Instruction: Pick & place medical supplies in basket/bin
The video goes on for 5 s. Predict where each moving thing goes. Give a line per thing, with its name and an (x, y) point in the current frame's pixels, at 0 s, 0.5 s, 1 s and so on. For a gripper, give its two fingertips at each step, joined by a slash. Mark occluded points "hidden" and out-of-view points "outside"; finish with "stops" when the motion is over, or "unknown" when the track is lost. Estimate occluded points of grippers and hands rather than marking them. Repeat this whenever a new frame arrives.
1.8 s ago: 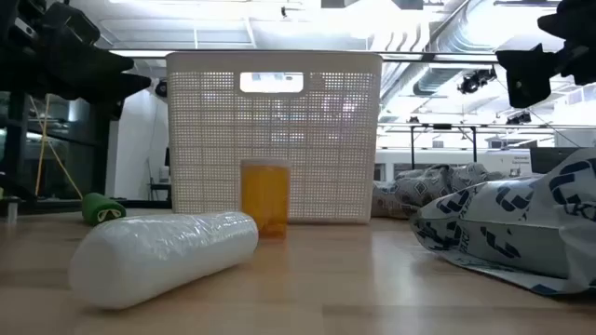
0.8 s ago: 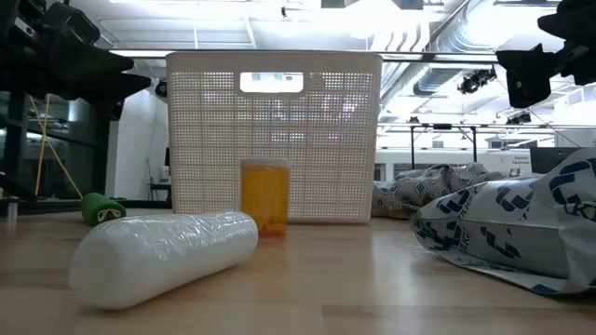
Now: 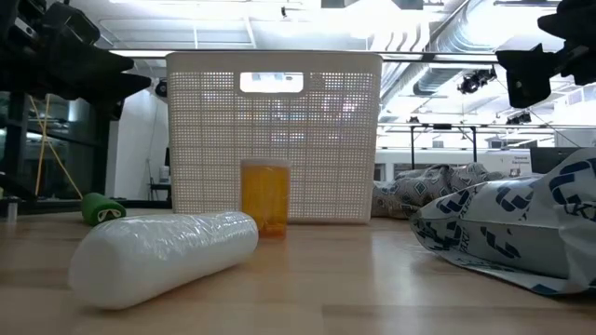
robot's left gripper: (146, 70)/(125, 48) (145, 71)/(124, 45) (132, 15)/outside outside outside outside outside outside outside stops
robot's right gripper: (539, 26)/(495, 57) (539, 26)/(495, 57) outside/(497, 24) outside outside outside outside outside outside outside outside

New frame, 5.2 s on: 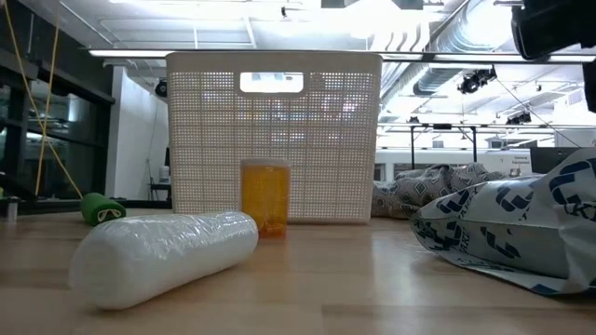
white mailer bag with blue print: (525, 226) (525, 226) (526, 225) (526, 224) (522, 224) (519, 223) (526, 193) (526, 141) (512, 93) (458, 17) hidden
robot's right gripper: outside outside outside outside outside outside outside outside outside outside/(443, 5) outside

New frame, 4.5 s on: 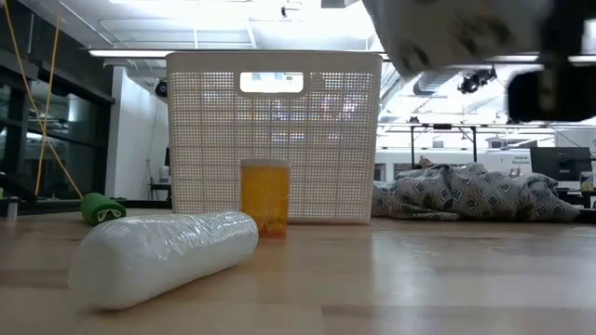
white mailer bag with blue print: (458, 17) hidden hidden hidden hidden hidden hidden hidden hidden hidden (284, 5)
robot's right gripper: outside/(443, 5) outside outside outside outside outside outside outside outside outside outside

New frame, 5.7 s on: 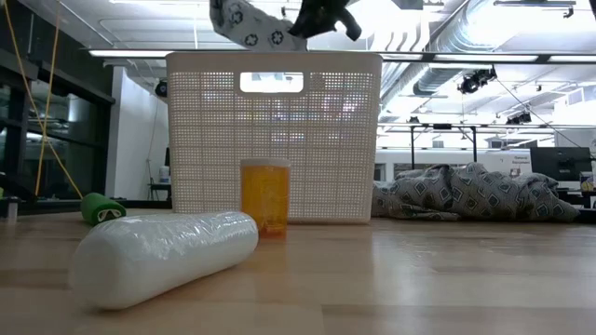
white mailer bag with blue print: (259, 24) (272, 56) (274, 72) (272, 77) (269, 79) (268, 87) (267, 102) (265, 121) (262, 141) (261, 143) (258, 156)
robot's right gripper: (293, 38)/(297, 40) (303, 63)/(307, 66) (302, 80)/(306, 83) (300, 78)/(304, 81) (298, 77)/(302, 79) (304, 81)/(307, 82) (302, 81)/(305, 82) (288, 103)/(289, 103) (280, 121)/(282, 121) (277, 123)/(278, 122) (272, 134)/(272, 134)

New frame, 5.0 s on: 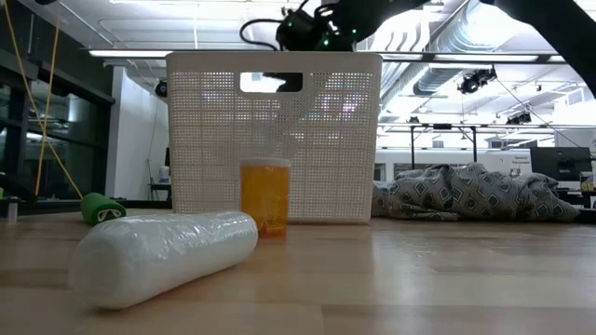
white mailer bag with blue print: (258, 156) (258, 161) (257, 171) (257, 174) (257, 178) (257, 184) stops
robot's left gripper: outside outside outside outside outside outside outside outside outside (56, 11)/outside (58, 67)/(65, 33)
robot's right gripper: (272, 134)/(272, 134) (273, 139)/(274, 138) (275, 150)/(275, 150) (274, 152)/(275, 151) (274, 153)/(275, 151) (267, 148)/(269, 146) (256, 136)/(259, 134) (245, 73)/(248, 72) (246, 20)/(250, 20) (253, 4)/(258, 5) outside

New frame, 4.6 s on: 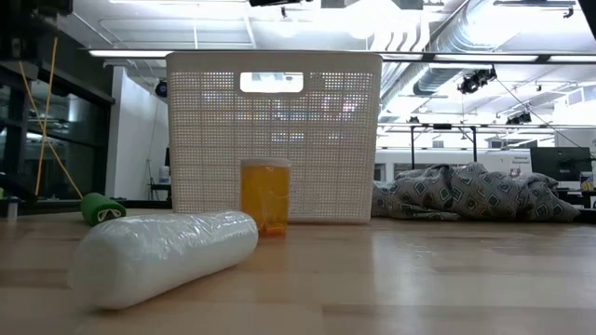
robot's left gripper: (56, 26)/outside (58, 71)/(66, 38) (61, 105)/(74, 80) (96, 109)/(113, 84) (95, 118)/(119, 95) (87, 124)/(115, 104) (67, 144)/(100, 130) (80, 160)/(115, 148) (76, 173)/(115, 164) (78, 184)/(117, 178) (76, 183)/(114, 178)
robot's right gripper: (252, 3)/(258, 3) outside outside outside outside outside stops

